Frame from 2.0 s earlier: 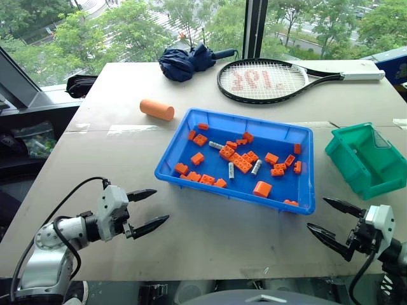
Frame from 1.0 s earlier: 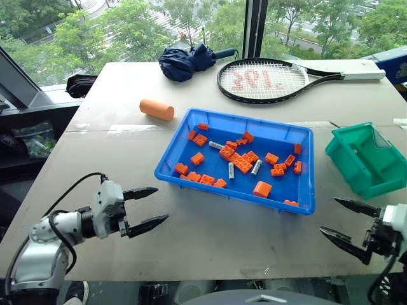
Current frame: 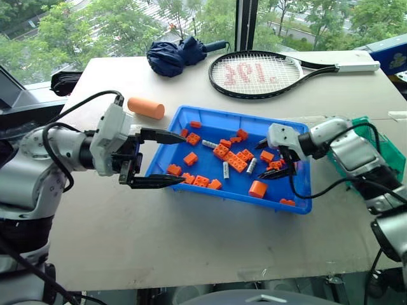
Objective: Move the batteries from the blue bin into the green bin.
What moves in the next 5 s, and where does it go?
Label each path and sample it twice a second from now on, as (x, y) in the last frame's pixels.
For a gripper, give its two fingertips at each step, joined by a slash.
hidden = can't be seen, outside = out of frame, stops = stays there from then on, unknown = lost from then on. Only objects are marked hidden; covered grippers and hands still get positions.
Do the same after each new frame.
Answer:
grey battery: (252, 166) (252, 167) (252, 168) (276, 153) (369, 135) hidden hidden (361, 159) stops
grey battery: (226, 170) (224, 171) (220, 172) (218, 172) (218, 172) (216, 172) (216, 172) (216, 172) (215, 172) (215, 169) (215, 165)
left gripper: (186, 140)/(186, 179) (180, 144)/(177, 184) (172, 146)/(168, 185) (177, 138)/(172, 178) (201, 118)/(198, 161) (196, 114)/(194, 154) (162, 142)/(164, 175) (159, 148)/(161, 182) (159, 142)/(162, 176) stops
right gripper: (255, 148)/(257, 177) (253, 155)/(256, 175) (255, 161)/(256, 173) (281, 151)/(278, 158) (374, 135)/(370, 142) (351, 105)/(330, 127) (230, 140)/(218, 167) (216, 157)/(210, 182) (216, 168)/(212, 177) (217, 166)/(214, 173) (217, 163)/(214, 169)

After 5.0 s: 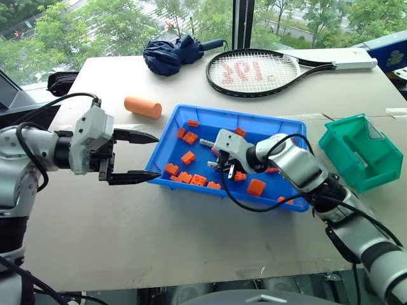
grey battery: (215, 165) (329, 114) hidden hidden hidden hidden hidden hidden hidden hidden hidden
grey battery: (207, 144) (212, 142) (213, 142) (215, 142) (216, 142) (218, 143) (230, 153) (243, 163) (251, 172) (253, 169) (255, 166)
left gripper: (159, 140)/(162, 174) (205, 114)/(205, 154) (212, 113)/(212, 149) (205, 116)/(207, 146) (218, 125)/(216, 151) (216, 139)/(216, 145) (228, 130)/(224, 144) (240, 121)/(233, 143) (233, 119)/(224, 151) (211, 132)/(205, 166) (190, 145)/(187, 181)
right gripper: (217, 163)/(214, 169) (331, 112)/(324, 119) (348, 123)/(334, 136) (342, 130)/(318, 152) (305, 147)/(285, 173) (305, 155)/(285, 179) (305, 152)/(285, 176) (305, 150)/(286, 173) (294, 141)/(276, 163) (278, 151)/(267, 166) (261, 161)/(257, 169)

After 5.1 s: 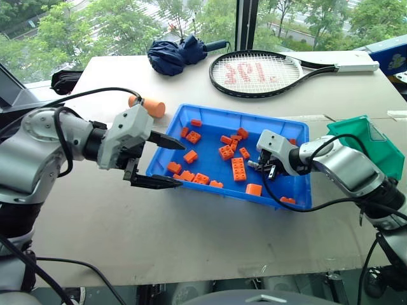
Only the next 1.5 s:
left gripper: (186, 148)/(183, 184) (198, 135)/(197, 170) (211, 121)/(213, 156) (203, 124)/(207, 157)
right gripper: (258, 163)/(256, 169) (300, 153)/(296, 158) (351, 139)/(346, 143) (387, 121)/(358, 136)

